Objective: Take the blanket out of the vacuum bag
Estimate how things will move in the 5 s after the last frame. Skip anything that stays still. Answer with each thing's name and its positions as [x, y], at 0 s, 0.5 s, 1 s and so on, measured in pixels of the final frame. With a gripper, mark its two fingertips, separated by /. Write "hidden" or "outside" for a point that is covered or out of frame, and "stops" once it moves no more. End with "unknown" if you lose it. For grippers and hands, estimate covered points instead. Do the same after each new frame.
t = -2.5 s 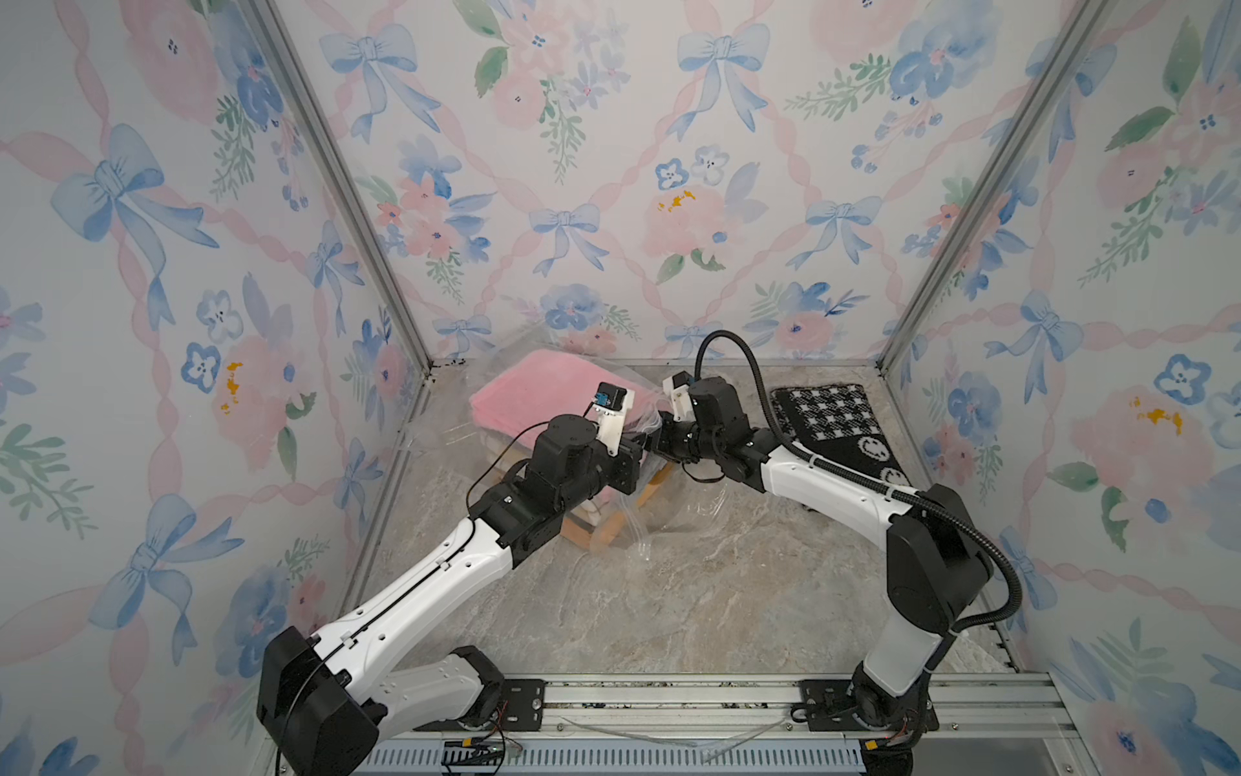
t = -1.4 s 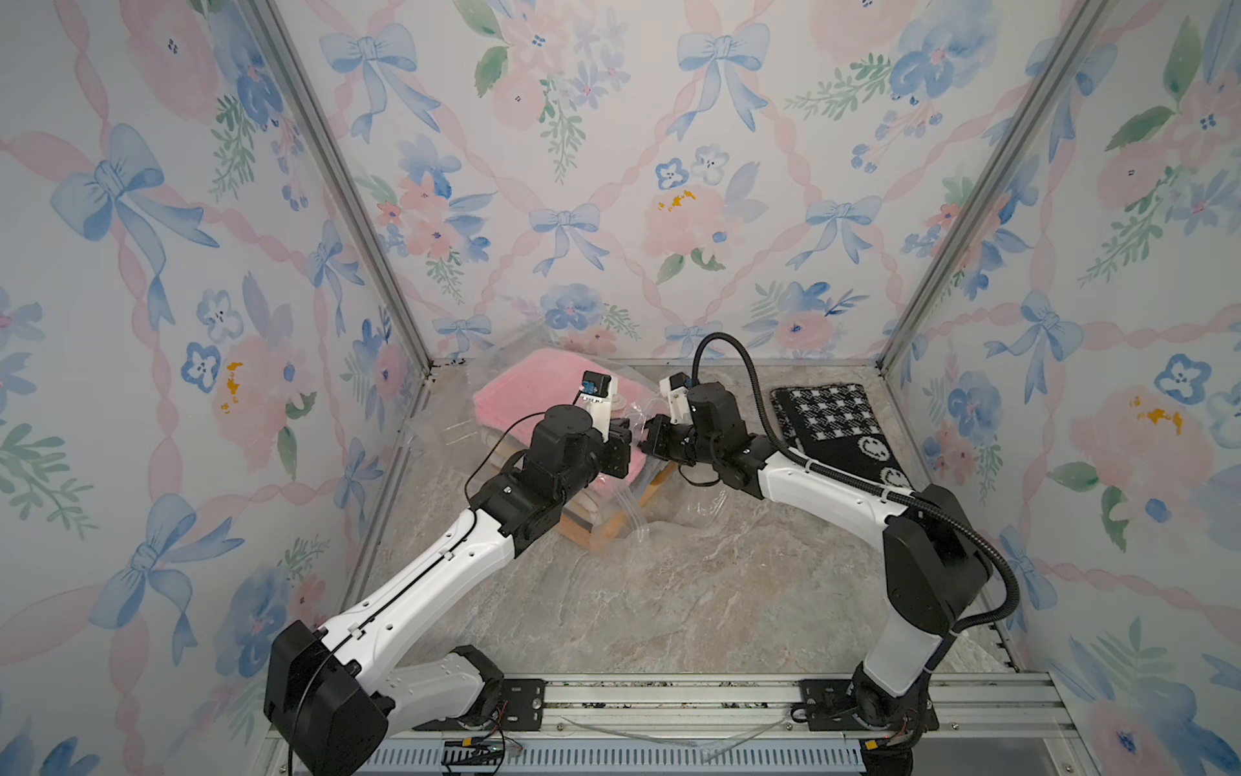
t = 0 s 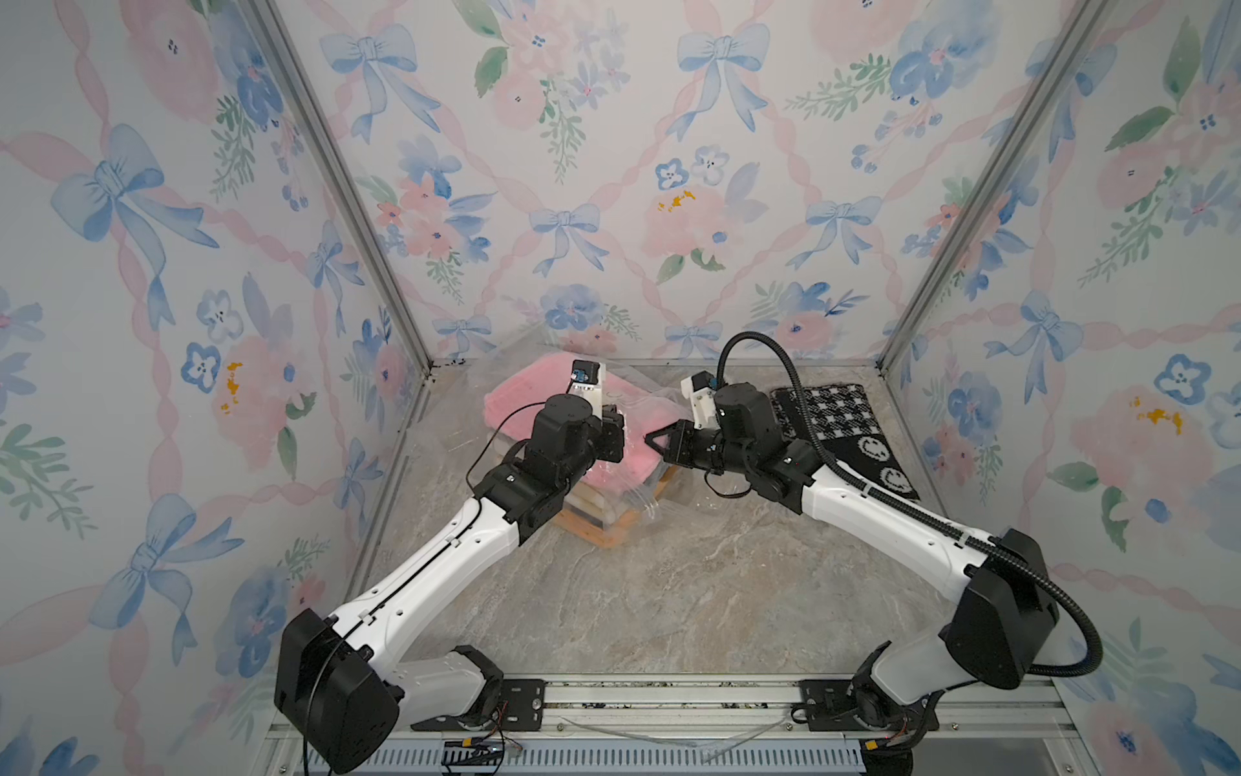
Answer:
pink blanket: [582, 419] [584, 420] [594, 424] [622, 433] [622, 433] [625, 434] [660, 449] [717, 467] [799, 453] [805, 409] [822, 384]
robot's right gripper: [649, 438]/[650, 438] [641, 440]/[650, 443] [652, 438]/[652, 438] [692, 461]/[695, 462] [671, 462]/[694, 473] [665, 453]/[665, 453] [698, 462]/[699, 462] [772, 452]/[773, 453] [828, 415]/[828, 416] [845, 366]/[846, 367] [882, 332]/[883, 333]

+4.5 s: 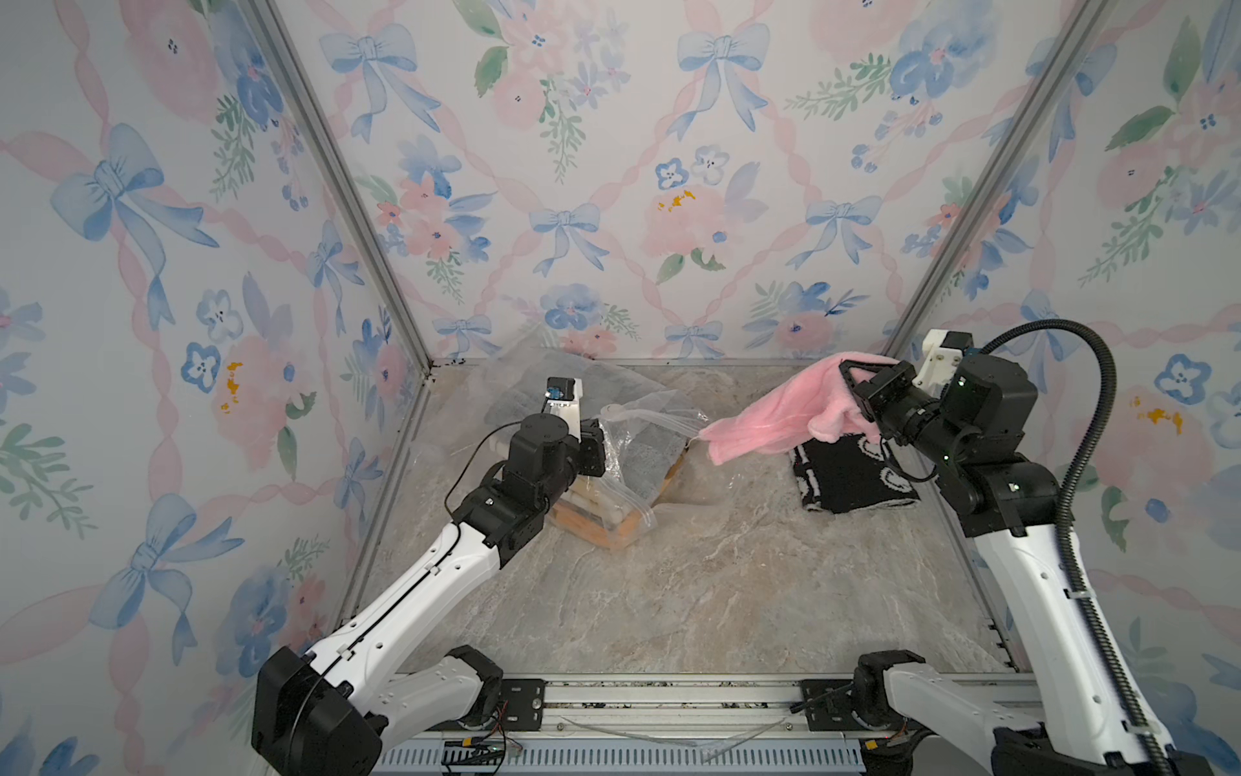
pink blanket: [805, 405] [824, 382] [838, 354] [829, 345] [818, 395] [825, 408] [829, 422] [830, 437] stops
robot's left gripper: [596, 422]/[597, 423] [598, 424]/[598, 424] [596, 423]/[597, 423] [600, 425]/[600, 425] [599, 425]/[599, 425] [597, 427]/[597, 427] [596, 434]/[597, 434] [592, 438]/[593, 439] [599, 440]/[599, 440] [608, 451]/[609, 451] [612, 452]/[613, 452]
robot's right gripper: [845, 365]/[846, 365] [884, 331]/[884, 332] [866, 318]/[866, 319] [860, 309]/[860, 310] [857, 370]/[857, 371] [875, 387]/[875, 388] [864, 454]/[865, 455] [862, 463]/[875, 491] [917, 467]/[929, 509] [900, 456]/[908, 489] [890, 479]/[901, 512]

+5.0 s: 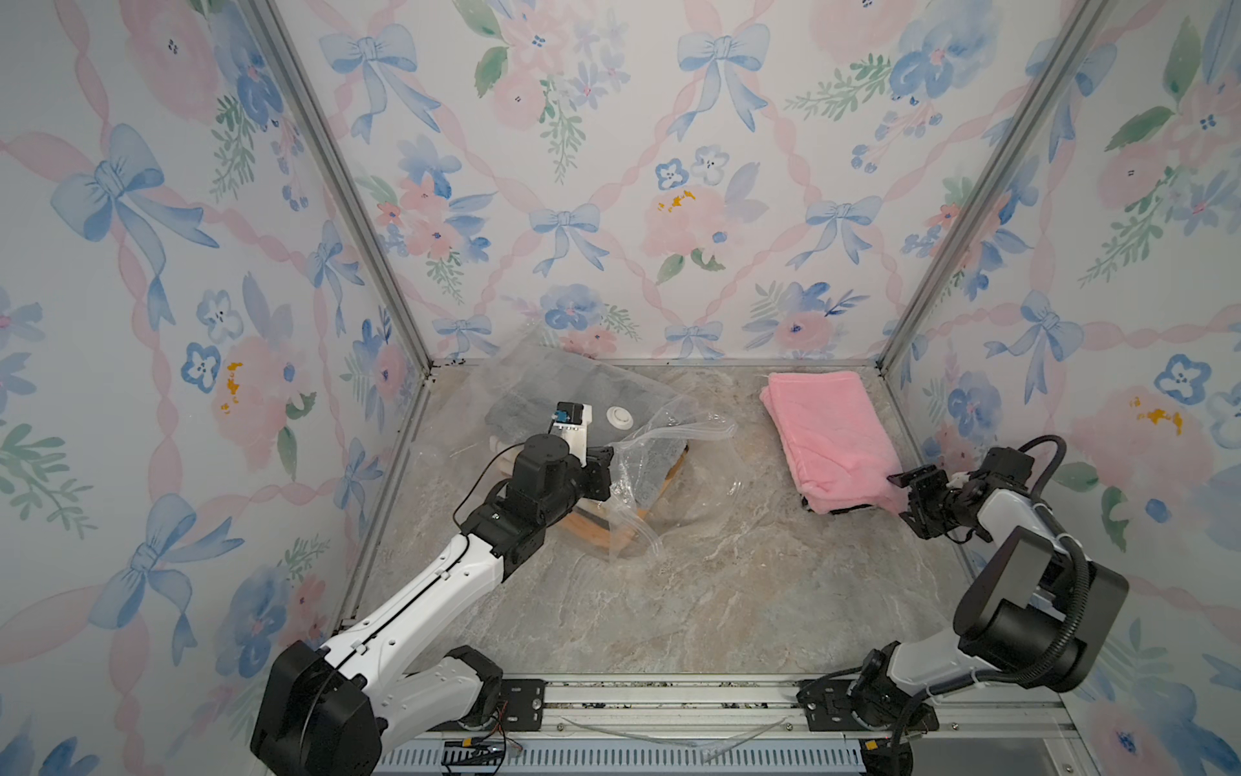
robot's right gripper: [888, 480]/[899, 513] [879, 495]/[887, 520] [901, 482]/[901, 483] [920, 465]/[920, 465] [904, 471]/[944, 495] [878, 373]/[910, 388] [852, 390]/[871, 398] [859, 390]/[859, 390] [874, 359]/[874, 359] [851, 399]/[885, 418] [801, 424]/[838, 424]

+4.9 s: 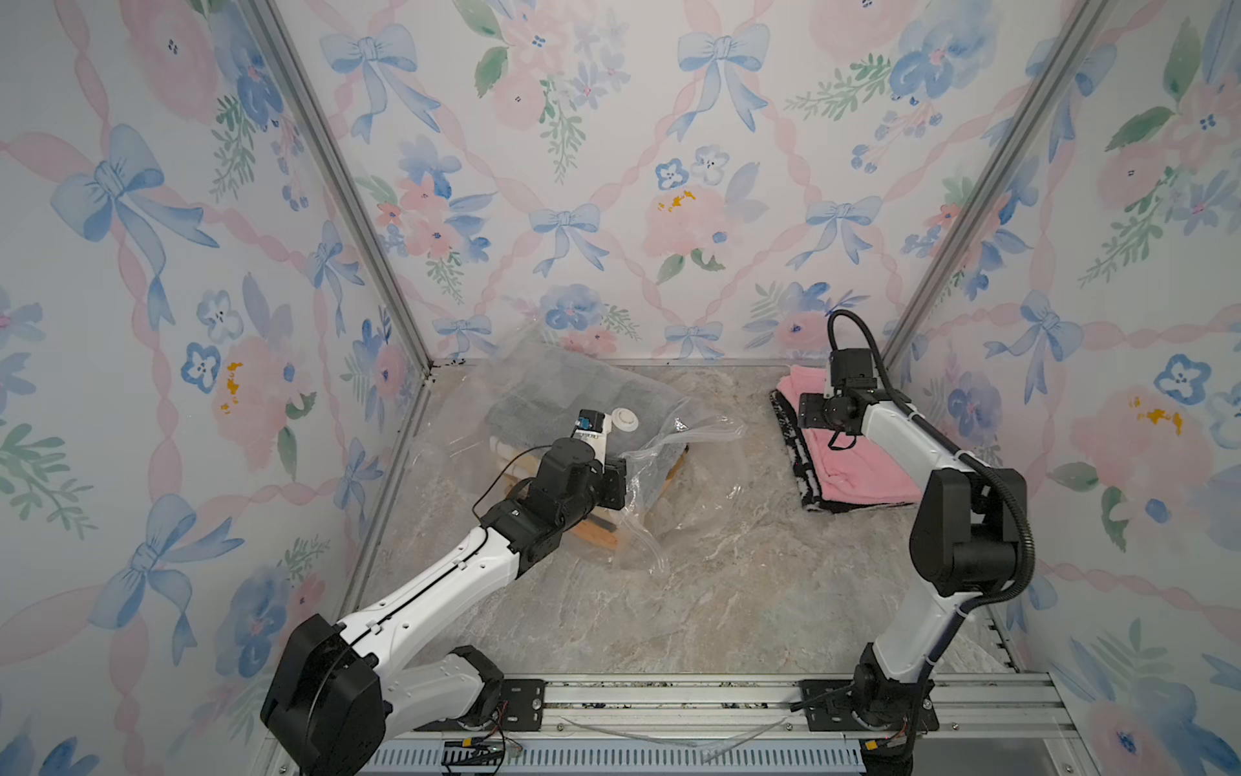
pink blanket: [857, 436] [857, 436] [855, 436] [841, 440] [830, 443] [828, 446] [827, 450] [826, 452] [827, 444] [838, 428] [841, 427]
black and white patterned blanket: [842, 446] [842, 446] [842, 446] [829, 451] [820, 455] [817, 457] [814, 460] [812, 462] [815, 454] [827, 438] [830, 436]
robot's right gripper: [806, 413]/[845, 416] [810, 440]/[833, 437] [819, 436]/[820, 436] [808, 428]/[809, 427] [760, 459]/[791, 454] [796, 478]/[816, 484] [790, 496]/[802, 501] [794, 478]/[809, 484] [801, 470]/[819, 476] [819, 450]/[837, 457] [813, 453]/[832, 460]

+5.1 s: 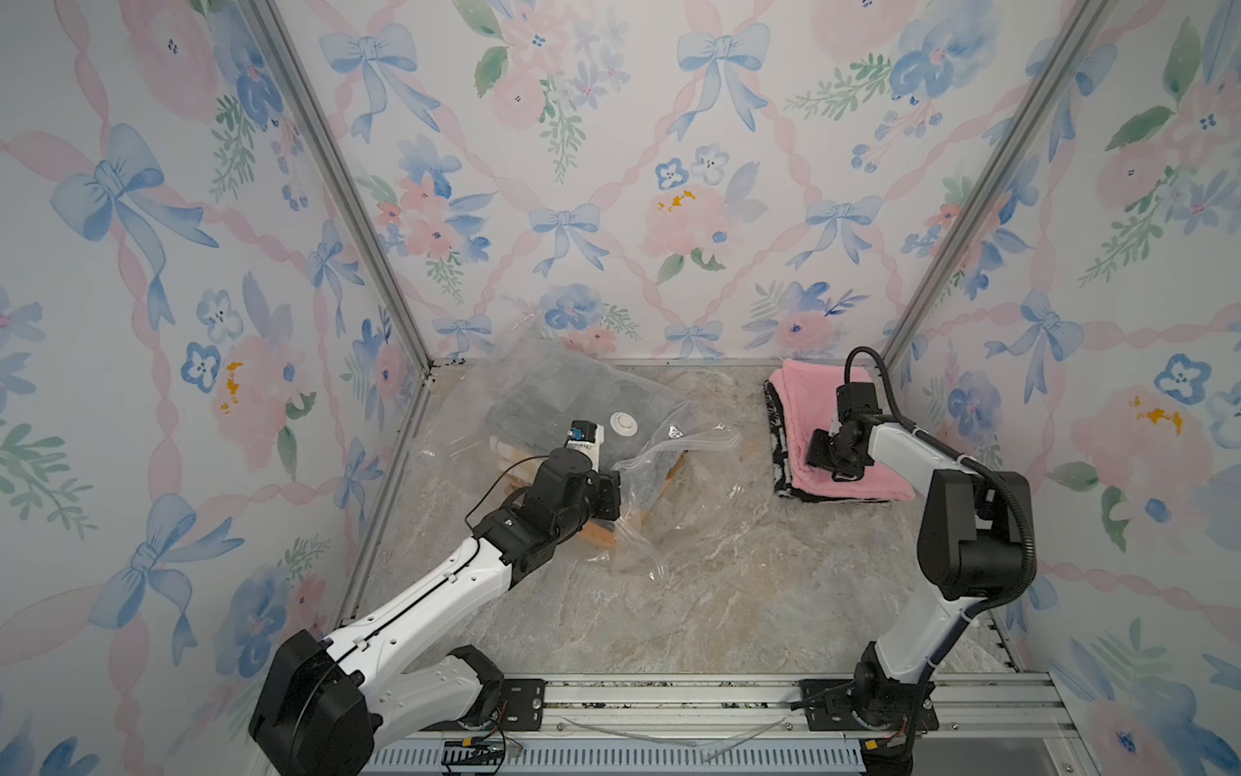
robot's left gripper: [618, 477]/[619, 477] [620, 477]/[621, 477] [622, 477]/[622, 477] [639, 454]/[639, 454] [635, 456]/[636, 456] [629, 460]/[629, 460] [627, 459]/[627, 459] [626, 458]/[627, 459] [625, 456]/[625, 457] [616, 448]/[617, 448] [610, 435]/[611, 435]
robot's right gripper: [808, 459]/[828, 466] [802, 466]/[823, 471] [795, 483]/[814, 487] [748, 472]/[785, 482] [689, 474]/[713, 490] [664, 448]/[682, 467] [660, 441]/[674, 456] [654, 437]/[668, 449] [654, 434]/[658, 437] [653, 430]/[653, 431] [656, 445]/[656, 445]

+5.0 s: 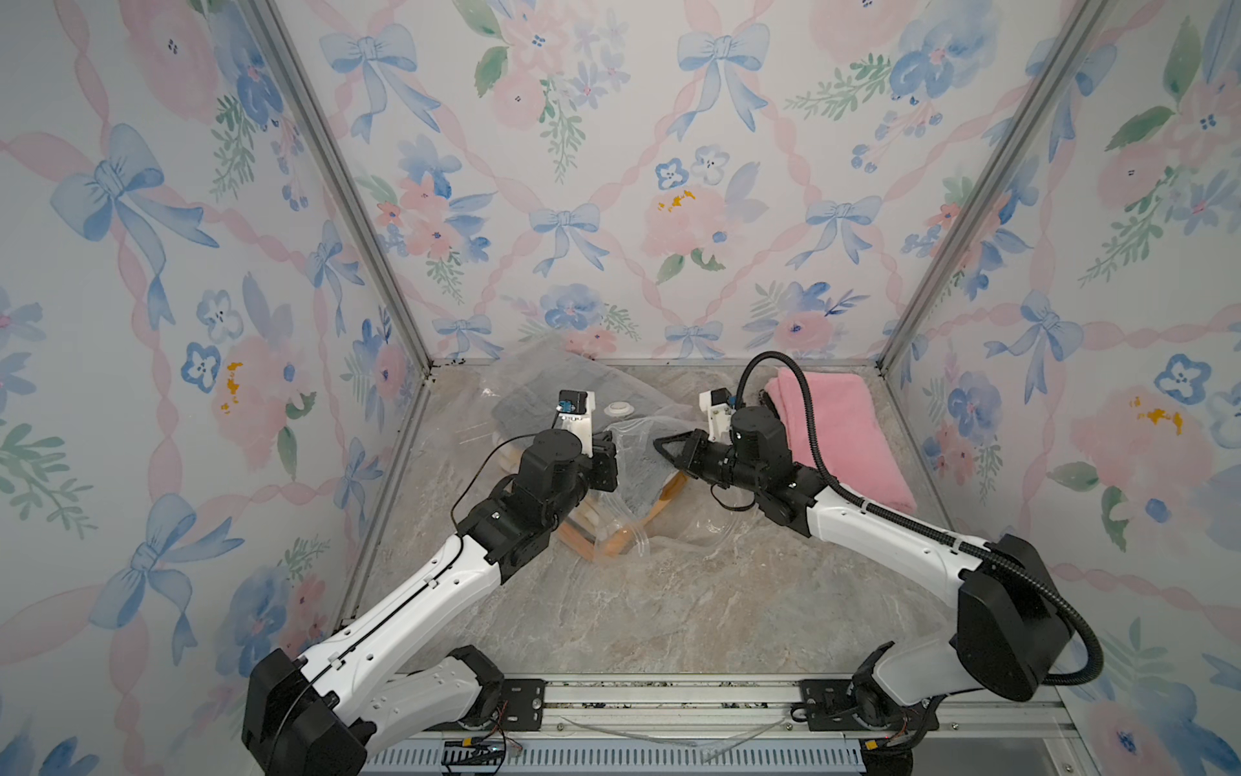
grey knitted blanket: [595, 429] [601, 436] [608, 445] [611, 448] [611, 448] [625, 456] [659, 475] [700, 491] [733, 481] [785, 435] [818, 384]
robot's right gripper: [656, 445]/[656, 446] [665, 470]/[665, 470] [662, 485]/[687, 506] [647, 486]/[670, 502] [647, 481]/[649, 482] [660, 474]/[661, 475] [692, 484]/[693, 485] [728, 486]/[729, 487] [756, 447]/[757, 448] [824, 386]/[824, 387] [860, 338]/[860, 340]

